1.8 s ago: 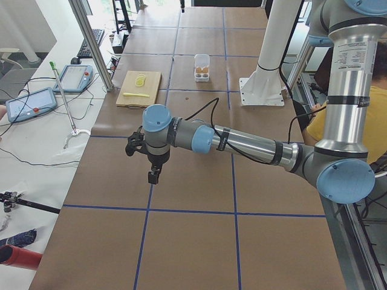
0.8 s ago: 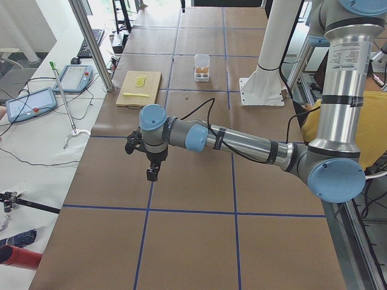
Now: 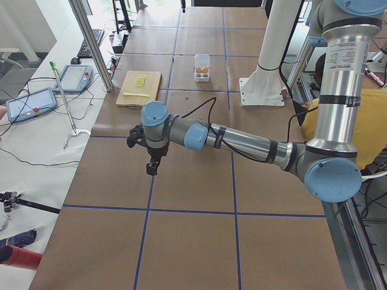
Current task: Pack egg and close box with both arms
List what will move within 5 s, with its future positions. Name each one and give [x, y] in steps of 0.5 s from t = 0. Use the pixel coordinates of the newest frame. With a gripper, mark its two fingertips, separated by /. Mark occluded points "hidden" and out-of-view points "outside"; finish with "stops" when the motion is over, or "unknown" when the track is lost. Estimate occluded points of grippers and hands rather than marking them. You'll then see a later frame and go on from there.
robot's left gripper: [155, 174]/[164, 156] [163, 151]/[173, 137] [176, 129]/[186, 119] [185, 126]/[195, 119] [191, 130]/[201, 123] [193, 133]/[201, 127] [193, 133]/[201, 127] [193, 133]/[200, 128] [192, 134]/[200, 128] [192, 135]/[200, 129] [193, 134]/[198, 131]

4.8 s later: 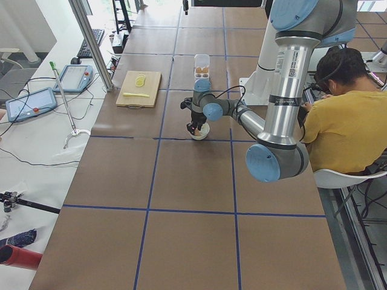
brown egg: [197, 132] [194, 128] [192, 124] [192, 108] [194, 88] [198, 77] [199, 70] [200, 70] [202, 71] stops
robot's left gripper: [192, 135]/[199, 130] [192, 133]/[197, 129] [189, 128]/[194, 124] [185, 112]/[190, 109] [191, 91]/[194, 87] [200, 79]/[203, 75] [200, 72]/[204, 68] [199, 69]/[203, 66] [203, 72]/[207, 69] stops

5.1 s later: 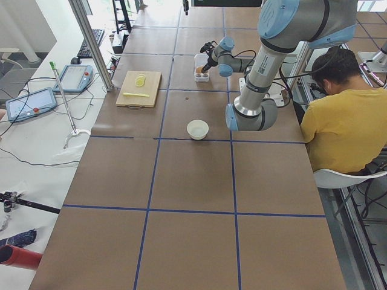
robot's left gripper: [203, 73]/[207, 69] [202, 73]/[207, 69] [200, 73]/[209, 66] [198, 70]/[206, 63] [184, 75]/[192, 66] [169, 92]/[177, 82] [156, 106]/[166, 97] [154, 109]/[164, 100] [152, 110]/[163, 101] [151, 112]/[162, 103] [147, 126]/[159, 116]
robot's right gripper: [187, 16]/[186, 12] [187, 16]/[186, 12] [187, 16]/[186, 13] [187, 17]/[185, 13] [186, 26]/[185, 22] [188, 41]/[188, 37] [196, 52]/[197, 49] [199, 56]/[199, 53] [201, 65]/[202, 62] [202, 60]/[203, 57] [194, 46]/[197, 43]

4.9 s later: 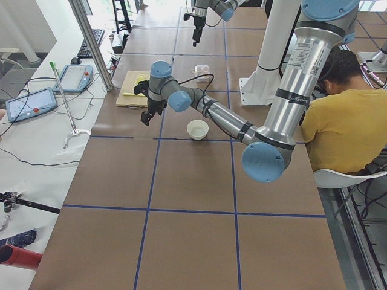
robot's left gripper: [147, 125]/[159, 115] [141, 137]/[154, 126] [129, 156]/[144, 144] [126, 181]/[142, 166] [152, 193]/[160, 173] [156, 195]/[161, 174] [153, 196]/[159, 175] [149, 195]/[154, 174] [149, 197]/[153, 175] [148, 192]/[154, 171] [149, 191]/[156, 170]
robot's right gripper: [195, 47]/[198, 44] [186, 32]/[189, 29] [180, 19]/[181, 15] [183, 7]/[184, 2] stops

